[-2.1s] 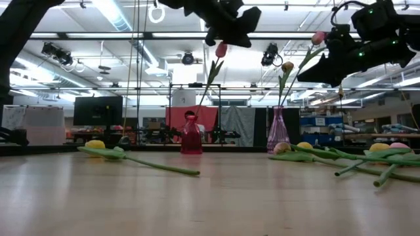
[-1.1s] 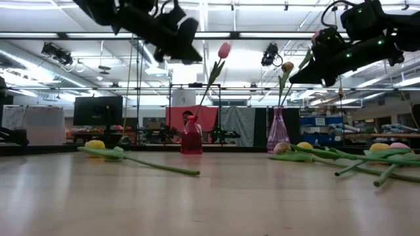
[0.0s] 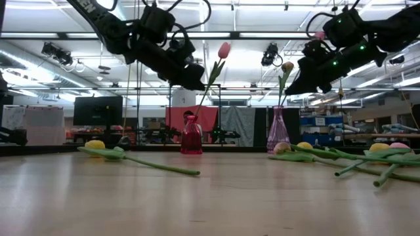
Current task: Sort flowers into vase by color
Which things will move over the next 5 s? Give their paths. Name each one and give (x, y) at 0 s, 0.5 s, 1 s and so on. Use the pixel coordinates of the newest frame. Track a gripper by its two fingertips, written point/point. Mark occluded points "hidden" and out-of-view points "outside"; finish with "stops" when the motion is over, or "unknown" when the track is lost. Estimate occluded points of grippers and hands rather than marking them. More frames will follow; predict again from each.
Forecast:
pink tulip: (209, 87) (209, 87) (200, 91) (191, 86) (190, 90) (192, 96) stops
pink tulip: (297, 77) (297, 77) (297, 77) (297, 77) (297, 77) (297, 77) (297, 77) (297, 77) (297, 76) (294, 69) (287, 65)
robot's left gripper: (197, 88)/(205, 90) (204, 96)/(209, 97) (202, 97)/(203, 97) (196, 93)/(197, 92) (193, 101)/(198, 99) (172, 92)/(179, 90) (180, 82)/(187, 79) stops
robot's right gripper: (284, 93)/(286, 93) (283, 92)/(284, 92) (282, 91)/(283, 92) (281, 90)/(283, 91) (282, 91)/(284, 92) (297, 88)/(300, 88) (298, 73)/(304, 76) (293, 71)/(298, 75) (296, 63)/(299, 66) (292, 60)/(293, 60) (287, 54)/(287, 54)

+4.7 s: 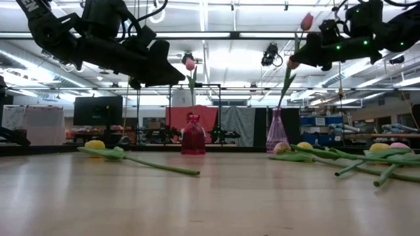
pink tulip: (293, 66) (285, 64) (280, 74) (276, 84) (274, 89) stops
yellow tulip: (351, 155) (351, 155) (351, 155) (351, 155) (351, 155) (351, 155) (351, 155) (351, 155) (349, 156) (341, 143) (311, 103)
yellow tulip: (371, 158) (371, 158) (371, 158) (371, 158) (371, 158) (371, 158) (371, 158) (371, 158) (371, 158) (383, 157) (388, 157)
pink tulip: (396, 162) (396, 162) (396, 162) (396, 162) (396, 162) (396, 162) (396, 162) (396, 162) (396, 162) (406, 158) (410, 156)
robot's left gripper: (179, 82)/(186, 79) (179, 82)/(186, 79) (179, 81)/(186, 78) (179, 81)/(186, 77) (179, 80)/(186, 76) (186, 76)/(191, 70) (188, 72)/(192, 65) (181, 61)/(188, 60) (186, 58)/(191, 55) (184, 51)/(187, 48) (155, 51)/(154, 43)
robot's right gripper: (290, 58)/(290, 58) (282, 55)/(283, 56) (267, 79)/(268, 80) (269, 91)/(270, 91) (285, 86)/(290, 87) (306, 72)/(309, 74) (313, 88)/(314, 92) (315, 138)/(318, 140) (315, 159)/(319, 156) (318, 158)/(318, 158) (280, 87)/(280, 87)

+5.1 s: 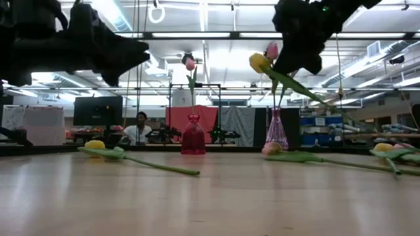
yellow tulip: (302, 90) (227, 52) (179, 27) (136, 5) (133, 16) (136, 29) hidden hidden hidden hidden hidden
robot's left gripper: (151, 57)/(150, 48) (152, 74)/(152, 67) (142, 13)/(135, 2) outside (137, 11)/outside (142, 8)/(138, 0) outside outside outside outside (11, 1)/outside
robot's right gripper: (269, 77)/(270, 77) outside outside outside outside outside outside outside outside outside outside

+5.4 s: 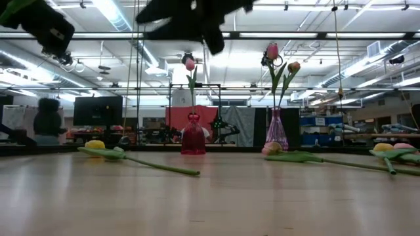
yellow tulip: (131, 158) (131, 158) (131, 158) (142, 122) (146, 79) (127, 20) (125, 14) (123, 7) (122, 1) (122, 1) hidden
robot's left gripper: (61, 21)/(43, 7) (90, 26)/(82, 16) (90, 28)/(83, 18) (86, 25)/(77, 13) (88, 31)/(80, 20) (106, 18)/(102, 8) (110, 14)/outside outside outside outside (100, 4)/(100, 4)
robot's right gripper: (139, 23)/(150, 38) (130, 115)/(144, 116) (120, 160)/(134, 157) (134, 163)/(135, 163) (162, 80)/(162, 80) (123, 14)/(123, 14) outside outside outside outside outside

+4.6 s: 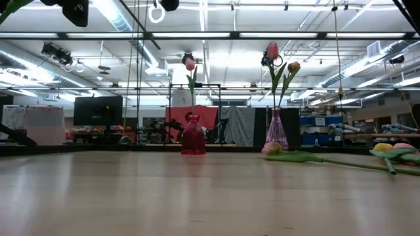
pink tulip: (330, 161) (330, 161) (330, 161) (330, 161) (330, 161) (330, 161) (330, 161) (330, 161) (330, 161) (330, 161) (305, 127)
pink tulip: (410, 156) (410, 156) (410, 156) (410, 156) (410, 156) (410, 156) (410, 156) (410, 156) (410, 156) (410, 156) (396, 158)
robot's left gripper: outside (92, 0)/(92, 0) outside outside outside outside (6, 27)/outside (76, 38)/(69, 34) (83, 25)/(76, 21) (82, 10)/(78, 6) outside
robot's right gripper: outside outside outside outside (231, 30)/(238, 34) (220, 44)/(227, 48) (222, 48)/(228, 51) (262, 127)/(267, 126) (317, 152)/(324, 150) (319, 165)/(325, 162) (314, 154)/(314, 154)

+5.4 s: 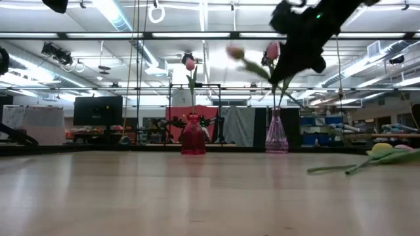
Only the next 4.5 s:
pink tulip: (274, 89) (274, 89) (274, 89) (274, 89) (274, 89) (275, 89) (282, 87) (289, 89) (296, 88) (297, 88)
peach tulip: (282, 98) (282, 98) (282, 98) (282, 98) (282, 98) (283, 98) (289, 96) (298, 95) (305, 94) (307, 92)
purple ribbed glass vase: (276, 132) (276, 132) (276, 132) (276, 132) (277, 132) (279, 132) (287, 131) (295, 131) (302, 131) (304, 131)
pink tulip: (272, 82) (283, 50) (289, 38) (286, 48) (281, 65) (279, 80) (286, 82) (292, 78) (298, 77) (300, 77)
robot's right gripper: (271, 83)/(271, 83) (287, 47)/(288, 47) (290, 34)/(290, 34) (285, 40)/(285, 40) (278, 59)/(278, 59) (277, 80)/(277, 80) (284, 84)/(284, 84) (283, 89)/(288, 90) (296, 83)/(300, 85) (299, 80)/(304, 81)

